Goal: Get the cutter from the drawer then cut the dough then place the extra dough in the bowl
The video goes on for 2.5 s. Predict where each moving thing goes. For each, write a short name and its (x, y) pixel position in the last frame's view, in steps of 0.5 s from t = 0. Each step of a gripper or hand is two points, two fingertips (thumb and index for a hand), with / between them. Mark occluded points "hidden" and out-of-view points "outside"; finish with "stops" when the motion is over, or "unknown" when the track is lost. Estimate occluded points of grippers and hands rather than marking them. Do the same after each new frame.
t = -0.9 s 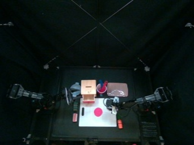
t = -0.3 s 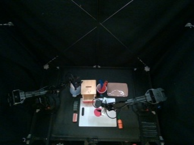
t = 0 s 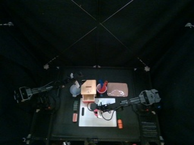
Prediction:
left gripper: (86, 81)/(81, 85) (89, 81)/(85, 84) (90, 79)/(87, 82) (90, 80)/(89, 81) stops
right gripper: (95, 111)/(94, 109) (92, 110)/(92, 109) (91, 110)/(91, 109) (90, 110)/(90, 108) (90, 108)/(90, 106) (89, 105)/(89, 104)
hand on the left: outside (65, 144)/(68, 140) (64, 142)/(67, 135) (67, 141)/(71, 134) (68, 141)/(72, 134) (69, 141)/(72, 134)

